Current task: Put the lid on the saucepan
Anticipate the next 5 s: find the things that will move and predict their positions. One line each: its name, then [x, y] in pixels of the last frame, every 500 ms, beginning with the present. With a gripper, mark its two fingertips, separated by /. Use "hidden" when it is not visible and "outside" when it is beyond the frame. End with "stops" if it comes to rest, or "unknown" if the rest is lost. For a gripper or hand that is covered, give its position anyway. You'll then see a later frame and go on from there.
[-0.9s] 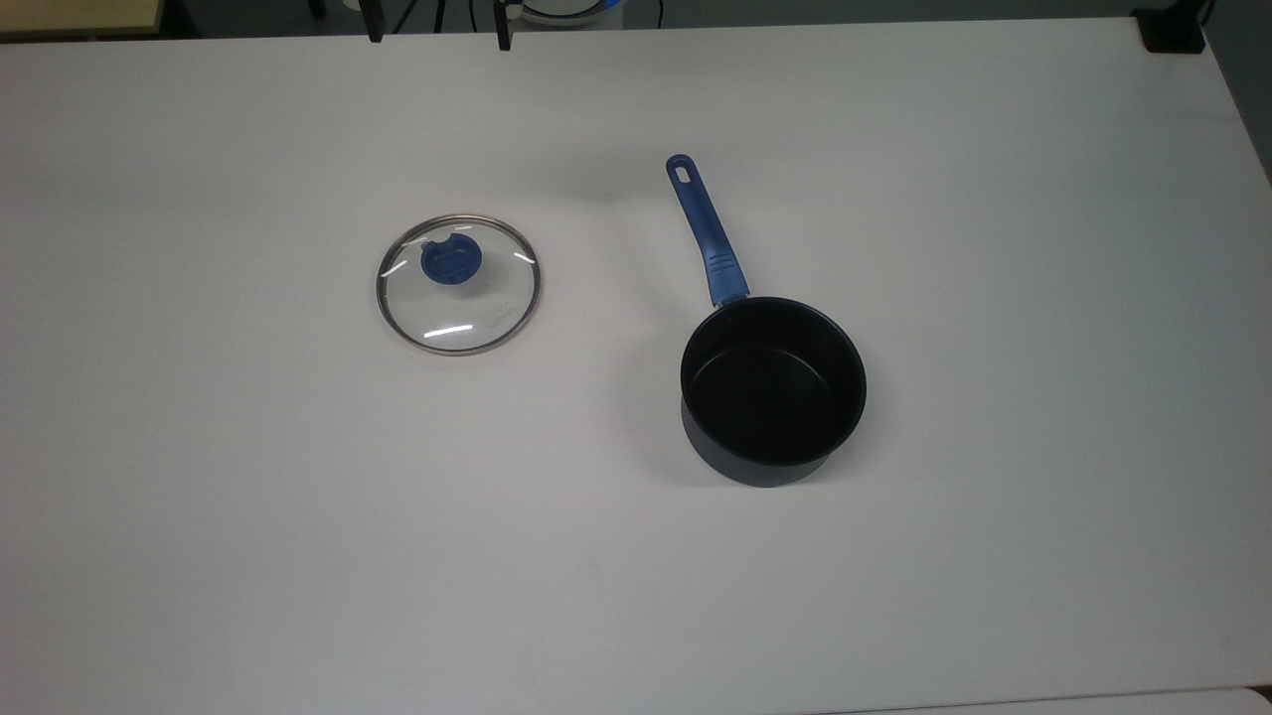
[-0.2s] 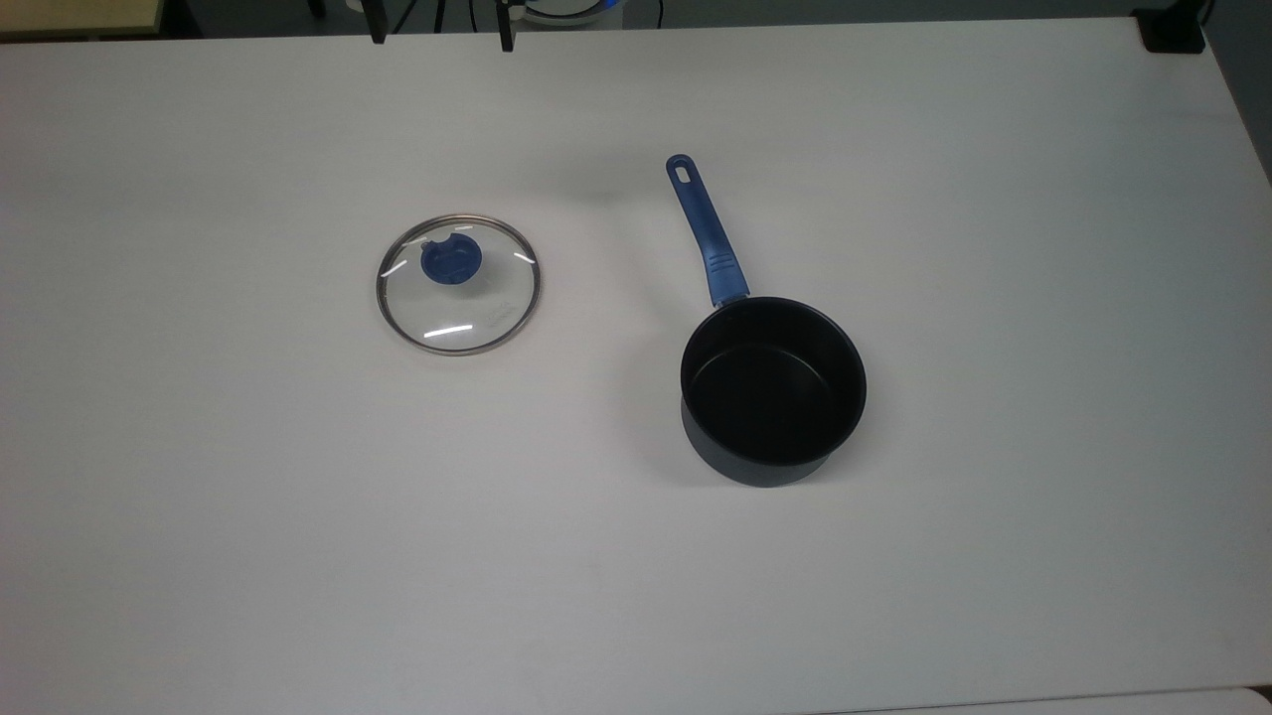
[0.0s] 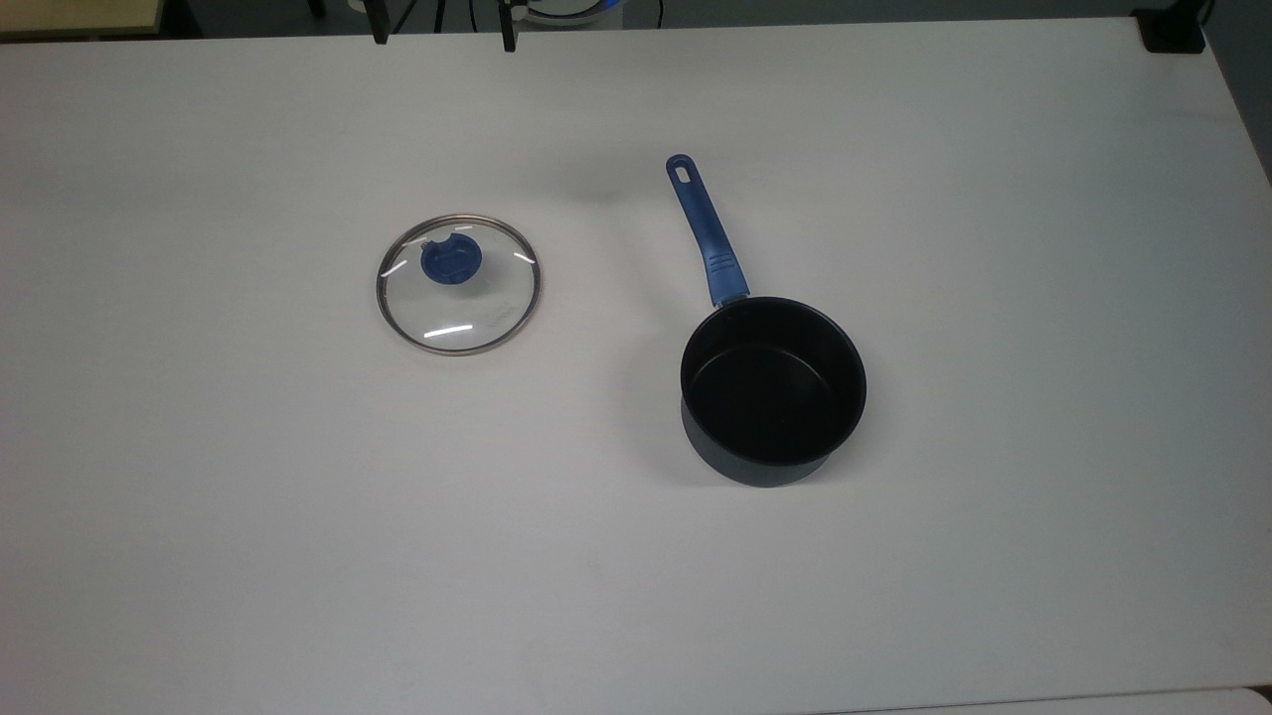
black robot gripper: [380, 42]/[509, 50] [381, 44]/[507, 46] [393, 120]/[498, 144] [395, 183]/[481, 219] [399, 226]/[476, 263] [407, 244]/[479, 280] [425, 257]/[467, 278] [441, 249]/[485, 272] [442, 241]/[509, 276] [426, 250]/[496, 291] [419, 277]/[483, 319]

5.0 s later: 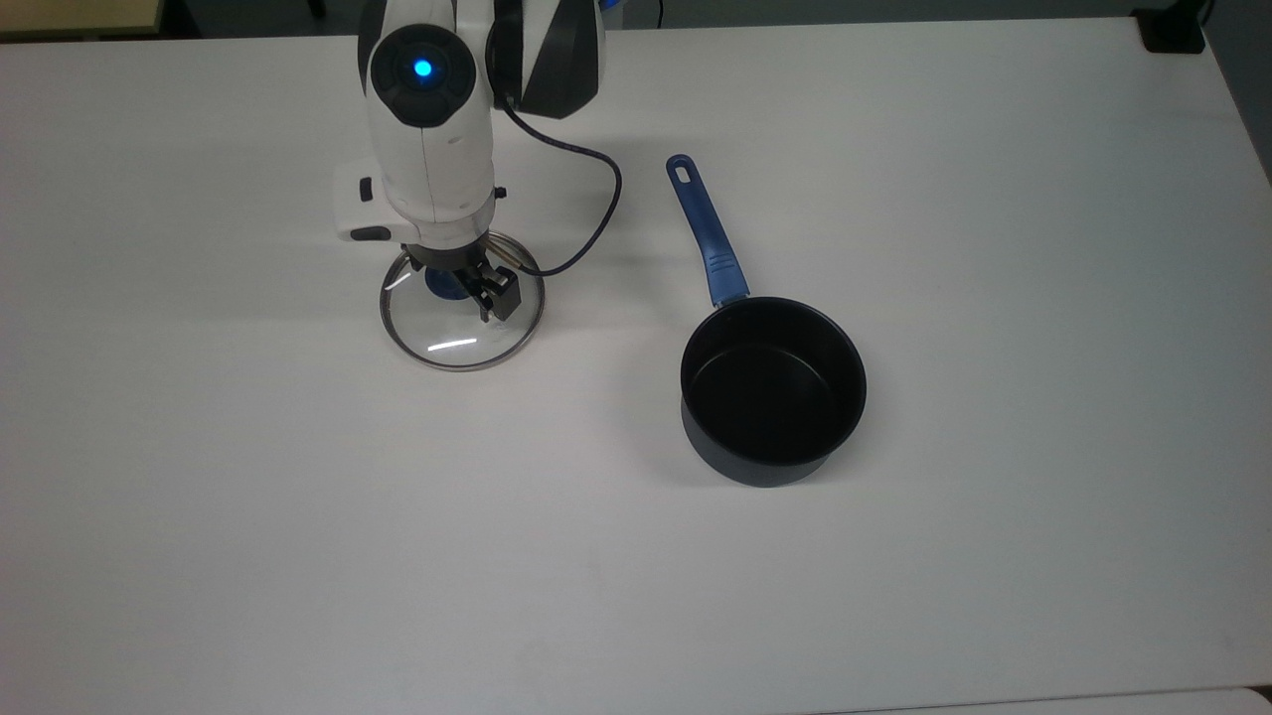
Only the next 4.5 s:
glass lid with blue knob: [463, 298] [459, 298] [461, 300] [545, 293] [741, 332] [782, 366] [789, 380] stops
black robot gripper: [417, 276]/[485, 320] [432, 283]/[471, 309] [433, 286]/[471, 311] [512, 269]/[557, 300] [707, 300]/[755, 332] [753, 337]/[802, 366] [760, 353]/[812, 381] [734, 347]/[811, 388] [623, 264]/[722, 308] [439, 28]/[556, 62]

